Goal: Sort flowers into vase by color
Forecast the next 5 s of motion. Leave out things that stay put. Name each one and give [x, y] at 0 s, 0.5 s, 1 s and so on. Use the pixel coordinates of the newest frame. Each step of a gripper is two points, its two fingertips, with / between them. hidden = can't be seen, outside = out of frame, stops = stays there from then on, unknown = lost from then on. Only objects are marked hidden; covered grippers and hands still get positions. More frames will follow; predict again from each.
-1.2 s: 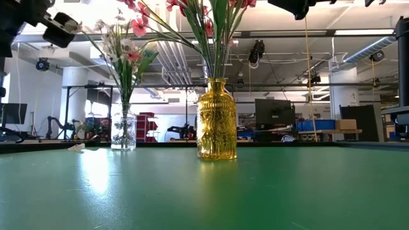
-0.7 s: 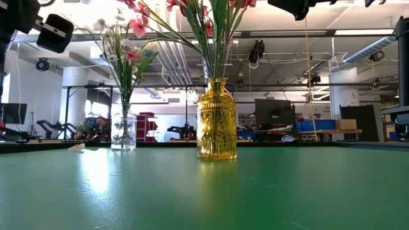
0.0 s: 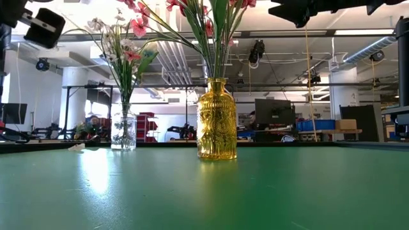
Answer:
robot's left gripper: outside outside outside outside outside [16, 20]/[7, 16] stops
robot's right gripper: [270, 2]/[268, 14] [270, 3]/[268, 13] [276, 19]/[273, 28] [301, 29]/[297, 38] [313, 35]/[310, 42] [313, 56]/[309, 63] [313, 60]/[309, 67] stops

